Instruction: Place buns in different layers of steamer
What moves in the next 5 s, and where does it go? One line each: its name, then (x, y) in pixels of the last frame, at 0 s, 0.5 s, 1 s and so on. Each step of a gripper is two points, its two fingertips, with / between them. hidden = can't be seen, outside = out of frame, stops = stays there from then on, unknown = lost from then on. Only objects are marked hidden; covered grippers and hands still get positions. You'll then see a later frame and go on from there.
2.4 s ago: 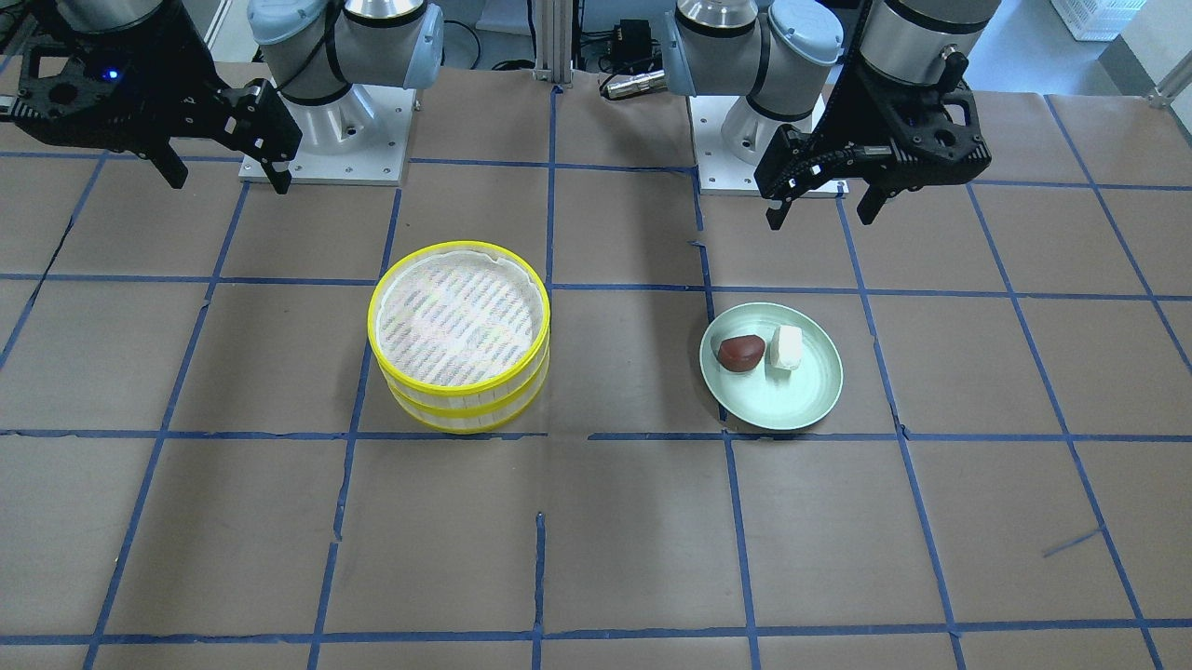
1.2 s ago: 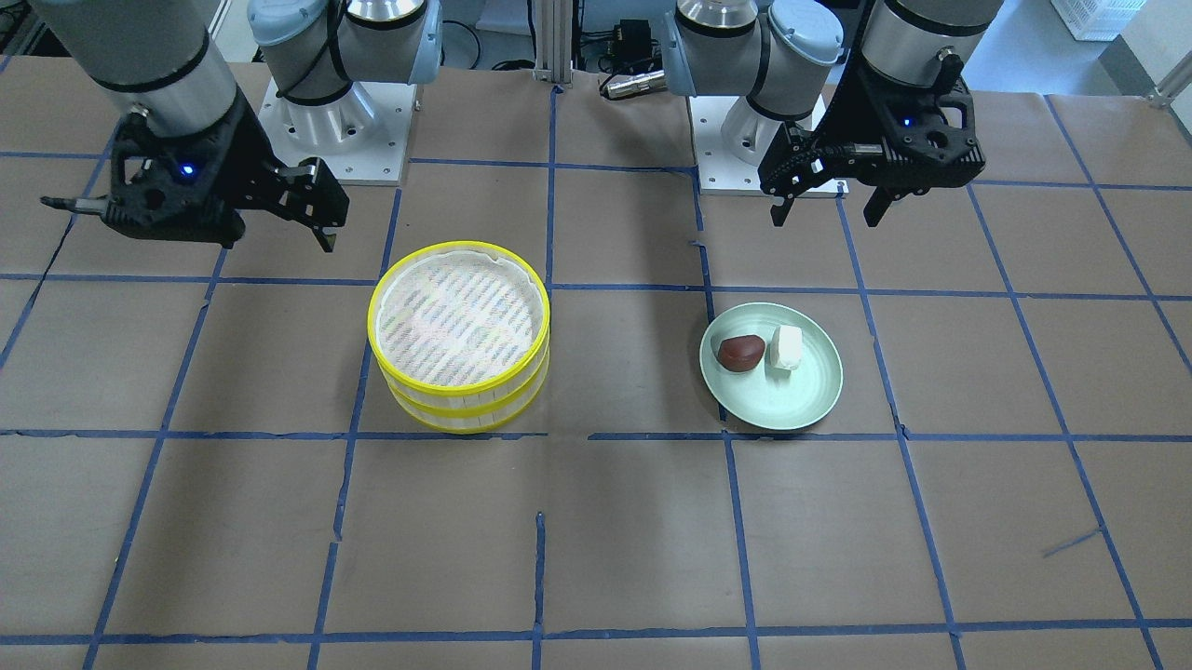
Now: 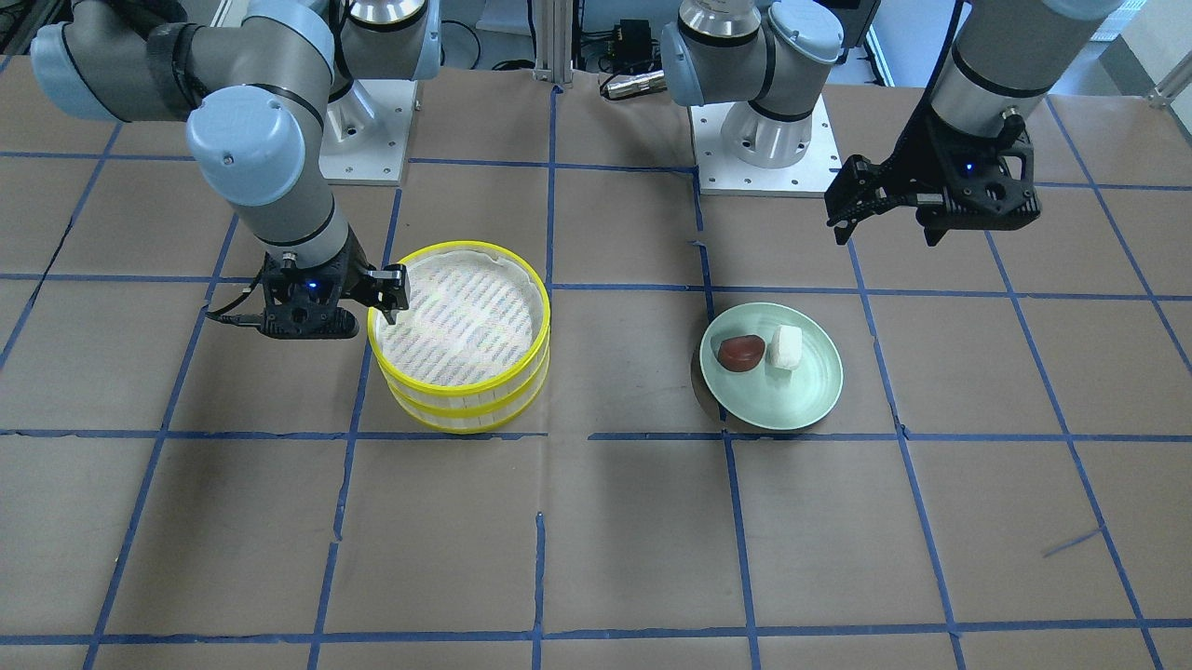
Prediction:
yellow-rimmed steamer layer: (460, 328) (460, 328) (460, 328) (460, 328) (421, 320) (379, 312) (282, 279) (186, 245) (165, 237) stops
robot's left gripper: (920, 239)/(838, 237) (918, 260)/(842, 262) (889, 298)/(820, 300) (845, 303)/(782, 302) (831, 320)/(770, 318) (839, 332)/(779, 331) (836, 332)/(777, 331) (824, 334)/(774, 333) (804, 335)/(775, 335) (797, 336)/(795, 336) (820, 321)/(818, 321)
robot's right gripper: (392, 312)/(334, 312) (389, 315)/(350, 315) (380, 318)/(362, 318) (373, 318)/(367, 318) (353, 313)/(346, 313) (249, 285)/(241, 284) (105, 231)/(96, 230) (59, 203)/(50, 201) stops

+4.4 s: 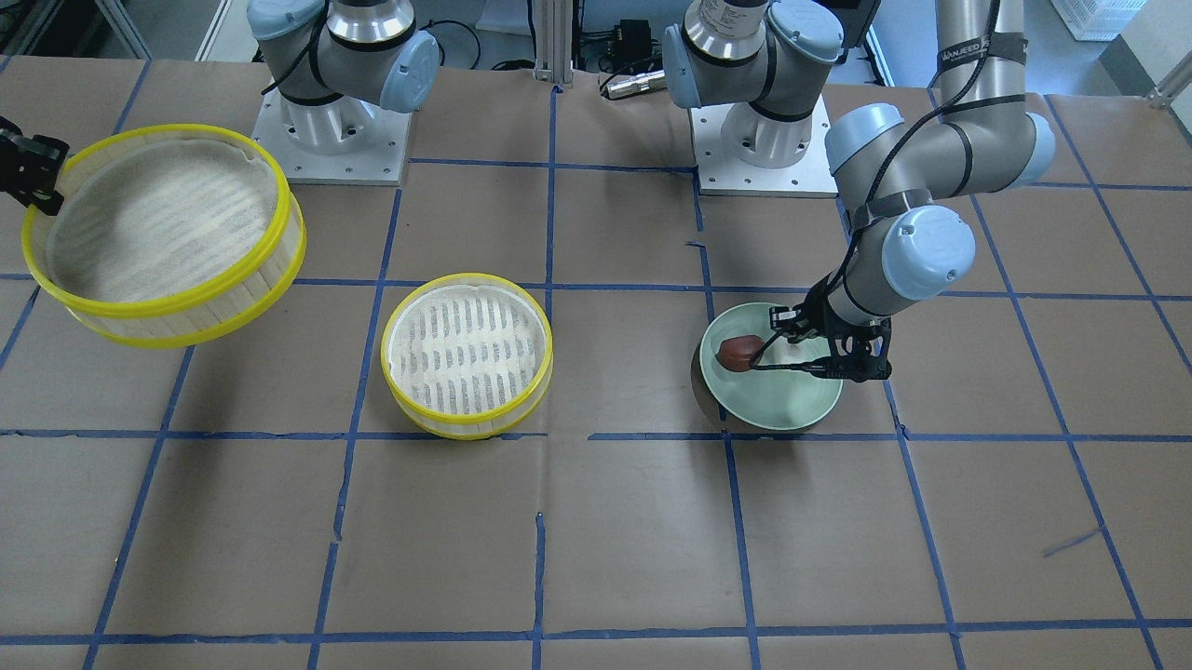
white bun: (788, 346) (788, 349) (788, 351) (788, 351) (788, 350) (790, 352) (793, 355) (747, 360) (673, 366) (599, 373) hidden
robot's left gripper: (795, 336)/(791, 336) (820, 323)/(819, 323) (827, 322)/(788, 320) (825, 328)/(772, 324) (819, 334)/(768, 330) (815, 343)/(765, 339) (798, 344)/(779, 342) (809, 342)/(805, 342) (797, 322)/(792, 322) (622, 348)/(617, 347) (510, 364)/(506, 364)

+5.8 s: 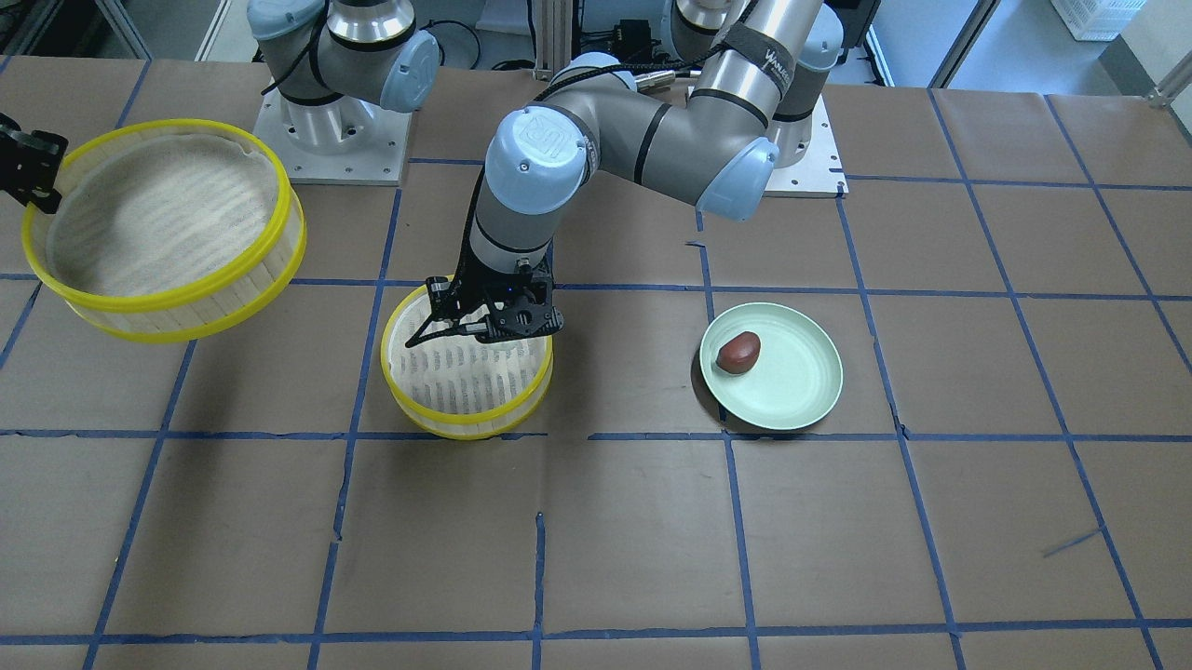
yellow-rimmed steamer layer: (164, 231) (201, 247) (237, 264) (274, 280) (384, 312) (445, 328) (462, 331) stops
robot's left gripper: (500, 320)/(457, 326) (516, 306)/(447, 313) (579, 342)/(507, 340) (744, 348)/(670, 342) (793, 327)/(724, 324) (798, 322)/(733, 319) (793, 334)/(729, 330) (788, 355)/(725, 352) (771, 348)/(712, 344) (762, 348)/(713, 345) (736, 348)/(725, 347)
robot's right gripper: (55, 199)/(45, 198) (54, 199)/(45, 197) (72, 208)/(62, 207) (216, 275)/(207, 274) (320, 300)/(312, 300) (346, 314)/(338, 313) (372, 317)/(365, 317) stops

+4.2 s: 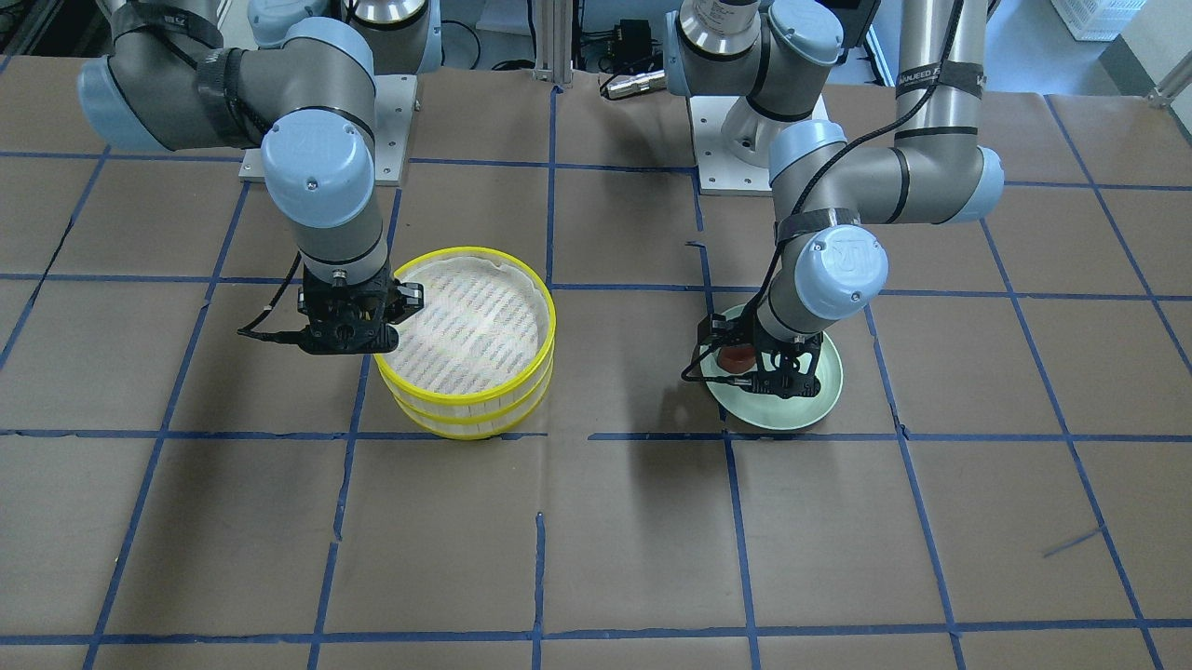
brown bun: (738, 354) (732, 355) (726, 354) (720, 352) (703, 349) (604, 341) (505, 345) (494, 353) stops
robot's left gripper: (769, 348)/(712, 344) (752, 349)/(715, 346) (734, 348)/(728, 348) (751, 349)/(747, 349) (712, 337)/(708, 337) (601, 324)/(597, 324) (494, 332)/(490, 332) (497, 319)/(447, 328) (601, 346)/(525, 336) (777, 317)/(699, 303) (858, 216)/(776, 209)
robot's right gripper: (376, 325)/(369, 325) (376, 324)/(370, 324) (375, 324)/(367, 324) (377, 323)/(364, 323) (380, 303)/(306, 304) (345, 208)/(252, 208) (337, 195)/(244, 190) (325, 202)/(229, 196) (294, 216)/(192, 208) stops

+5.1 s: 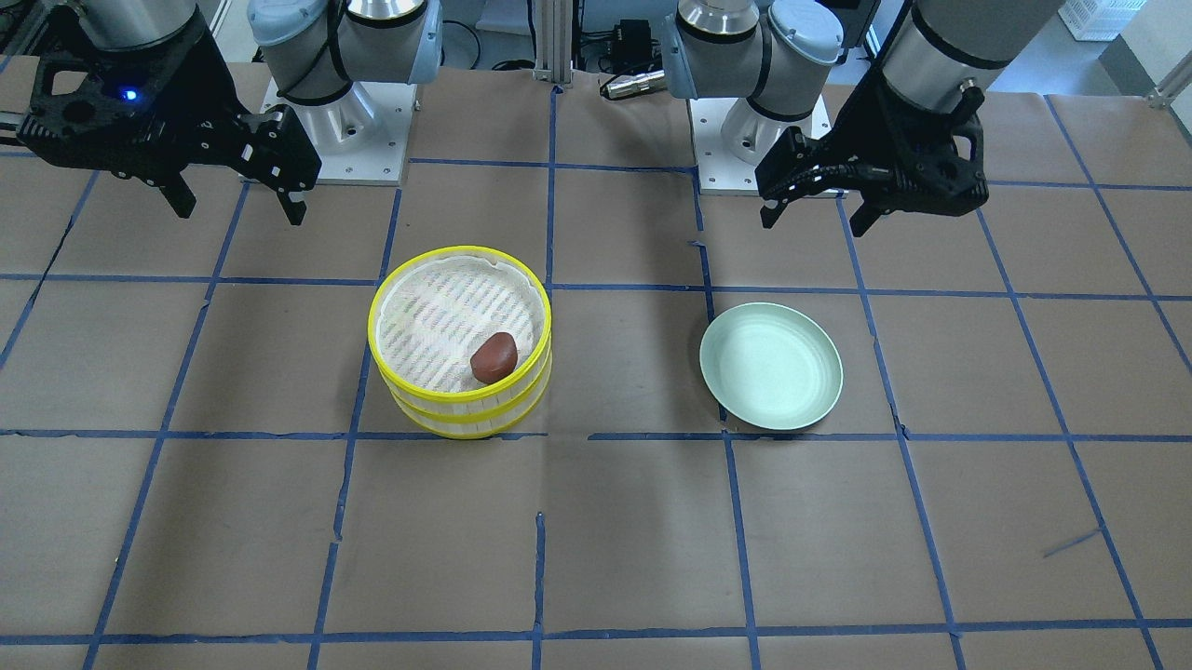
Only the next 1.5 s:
robot's left gripper: (866, 207)/(783, 202) (866, 208)/(784, 204) (882, 202)/(796, 198) (874, 238)/(791, 234)

